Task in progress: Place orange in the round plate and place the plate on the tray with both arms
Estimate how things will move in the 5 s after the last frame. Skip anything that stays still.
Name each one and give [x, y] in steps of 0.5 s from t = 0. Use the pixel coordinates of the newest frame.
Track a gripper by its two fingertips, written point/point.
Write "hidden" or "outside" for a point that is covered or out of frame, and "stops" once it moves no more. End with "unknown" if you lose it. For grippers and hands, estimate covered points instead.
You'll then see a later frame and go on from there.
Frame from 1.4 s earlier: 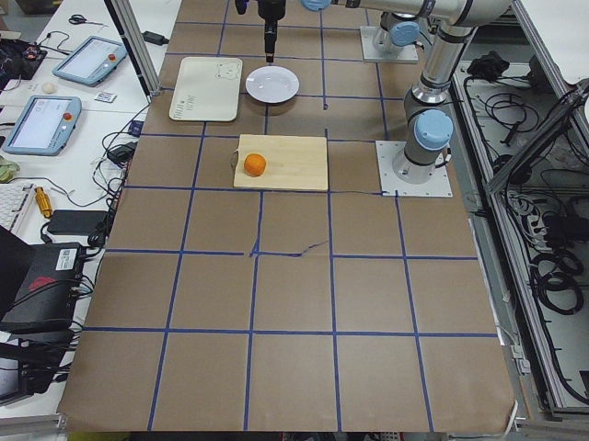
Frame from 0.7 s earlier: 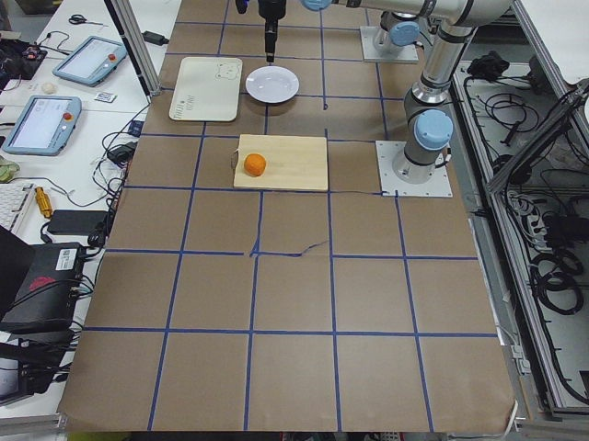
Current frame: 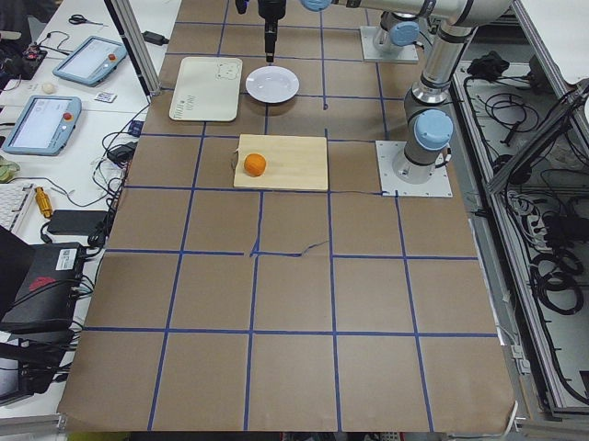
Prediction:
orange: [255, 164] [255, 164] [255, 164] [255, 164] [255, 164] [255, 164] [255, 164] [254, 164] [254, 163] [256, 142] [262, 104]
robot's left gripper: [270, 63]/[272, 45] [270, 63]/[271, 45] [270, 63]/[271, 45] [270, 64]/[271, 46] [271, 92]/[271, 74] [258, 136]/[263, 117] [248, 159]/[258, 142] [247, 170]/[259, 154] [250, 173]/[259, 160] [248, 159]/[254, 145] [259, 114]/[260, 102]

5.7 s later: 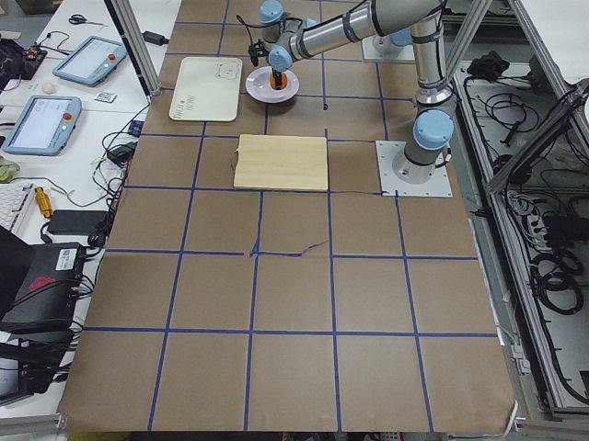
robot's left gripper: [279, 90]/[277, 78] [279, 93]/[276, 79] [265, 83]/[263, 66] [265, 66]/[268, 49] [273, 68]/[276, 52] [282, 70]/[285, 53] [280, 70]/[281, 53] stops
robot's right gripper: outside outside outside outside outside [260, 9]/[262, 6] [264, 45]/[266, 46] [271, 61]/[273, 62] [270, 69]/[273, 70] [270, 74]/[274, 76] [271, 76]/[275, 77]

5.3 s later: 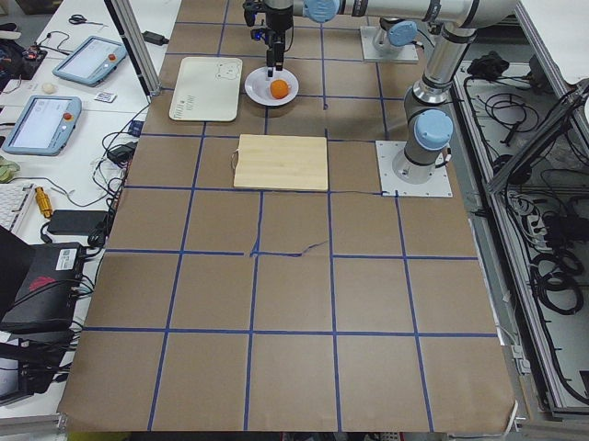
orange: [279, 89] [270, 85] [254, 82] [233, 80] [212, 77] [211, 79] [212, 82] stops
round white plate: [271, 86] [268, 83] [254, 80] [235, 76] [215, 73] [214, 75] [214, 77] stops
robot's right gripper: [271, 77]/[274, 77] [271, 77]/[272, 77] [266, 69]/[266, 69] [242, 59]/[242, 59] [220, 65]/[221, 65] [221, 69]/[222, 69] [218, 68]/[222, 68] [211, 44]/[217, 41] outside outside outside

